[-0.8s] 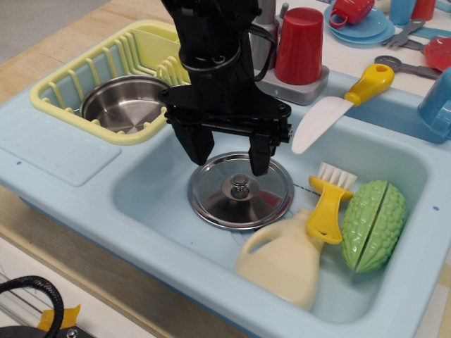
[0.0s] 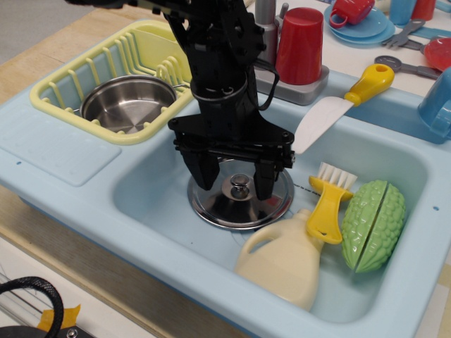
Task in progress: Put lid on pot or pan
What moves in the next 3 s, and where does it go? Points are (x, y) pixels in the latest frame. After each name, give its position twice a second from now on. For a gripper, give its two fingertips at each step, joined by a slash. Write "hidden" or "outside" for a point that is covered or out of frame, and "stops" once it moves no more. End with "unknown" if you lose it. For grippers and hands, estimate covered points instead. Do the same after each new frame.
round steel lid: (240, 191) (241, 191) (242, 192) (243, 193) (232, 163) (214, 122) (178, 73)
black robot gripper: (206, 188)/(264, 199) (214, 192)/(259, 200) (222, 197)/(254, 202) (230, 201)/(249, 204) (221, 171)/(238, 174) (203, 131)/(221, 133) (167, 80)/(183, 82)

